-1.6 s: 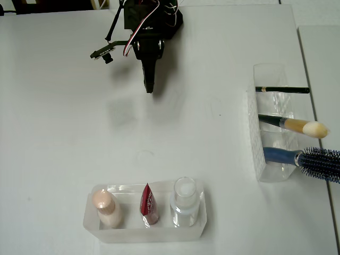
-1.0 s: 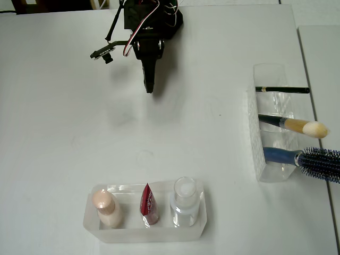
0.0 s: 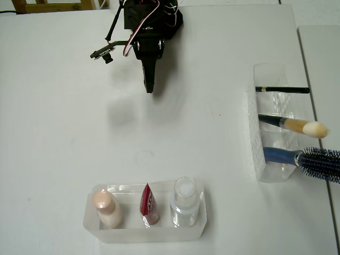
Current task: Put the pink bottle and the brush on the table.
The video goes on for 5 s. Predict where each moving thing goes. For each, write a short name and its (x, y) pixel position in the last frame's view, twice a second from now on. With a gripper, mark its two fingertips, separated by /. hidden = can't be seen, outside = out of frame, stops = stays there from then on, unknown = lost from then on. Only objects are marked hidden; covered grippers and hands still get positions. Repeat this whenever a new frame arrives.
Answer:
gripper: (148, 92)/(148, 92) (148, 92)/(148, 92) (148, 92)/(148, 92) (148, 92)/(148, 92) (148, 92)/(148, 92) (146, 91)/(146, 91) (144, 84)/(144, 84) (128, 84)/(128, 84) (118, 88)/(118, 88) (112, 96)/(112, 96) (111, 110)/(113, 111)

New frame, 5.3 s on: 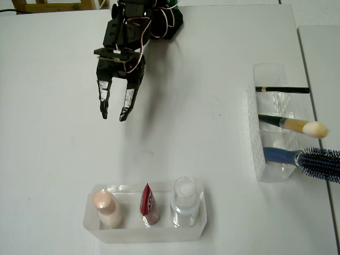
pink nail polish bottle: (108, 209) (108, 209) (108, 209) (108, 209) (108, 209) (108, 209) (108, 209) (113, 208) (117, 207) (110, 194) (98, 174)
gripper: (108, 119)/(117, 121) (98, 145)/(124, 150) (85, 163)/(126, 173) (75, 186)/(117, 196) (75, 204)/(117, 214) (85, 217)/(128, 225) (89, 223)/(125, 229) (110, 226)/(133, 229) (107, 224)/(119, 226) (89, 213)/(99, 215) (78, 185)/(89, 187)

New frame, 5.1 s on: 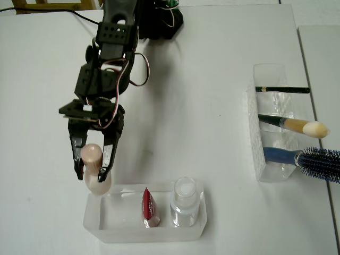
pink nail polish bottle: (96, 171) (105, 122) (90, 83) (65, 59) (46, 46) (42, 61) (44, 65) (44, 67) (49, 65) stops
gripper: (77, 179)/(88, 181) (86, 135)/(97, 137) (72, 89)/(82, 92) (35, 55)/(42, 61) (23, 42)/(26, 49) (18, 54)/(21, 60) (18, 57)/(21, 63) (25, 65)/(27, 71) (29, 68)/(34, 82) (29, 67)/(40, 94) (28, 54)/(47, 88)

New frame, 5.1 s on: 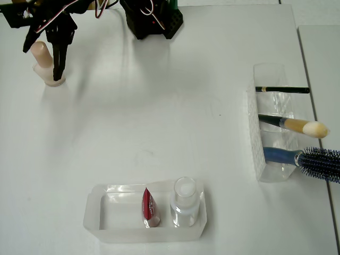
gripper: (26, 50)/(47, 85) (23, 19)/(52, 60) (59, 34)/(109, 64) (151, 112)/(213, 108) (204, 110)/(255, 93) (242, 132)/(276, 115) (271, 133)/(293, 119) (292, 142)/(313, 125) (297, 147)/(318, 130) (304, 149)/(315, 139) (304, 148)/(306, 146)

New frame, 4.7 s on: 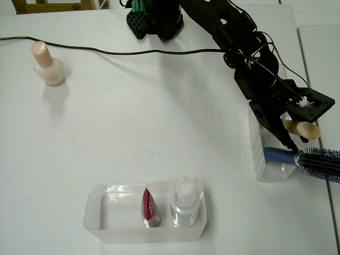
black and gold makeup brush: (291, 126) (289, 126) (287, 92) (258, 64) (189, 47) (125, 33) (92, 50) (74, 66) (76, 72) (80, 74) (81, 78)
gripper: (304, 149)/(309, 144) (304, 148)/(306, 146) (309, 120)/(311, 119) (283, 77)/(285, 76) (182, 60)/(184, 60) (121, 58)/(123, 58) (80, 82)/(82, 82) (55, 100)/(57, 101) (69, 99)/(71, 99) (67, 102)/(69, 102) (80, 99)/(81, 99)

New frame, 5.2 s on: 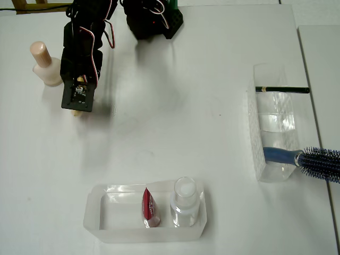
black and gold makeup brush: (81, 80) (79, 87) (82, 86) stops
gripper: (78, 99)/(84, 100) (75, 101)/(98, 103) (70, 100)/(106, 104) (54, 92)/(98, 103) (81, 96)/(122, 111) (118, 96)/(129, 96) (142, 90)/(142, 90) (144, 92)/(144, 92) stops

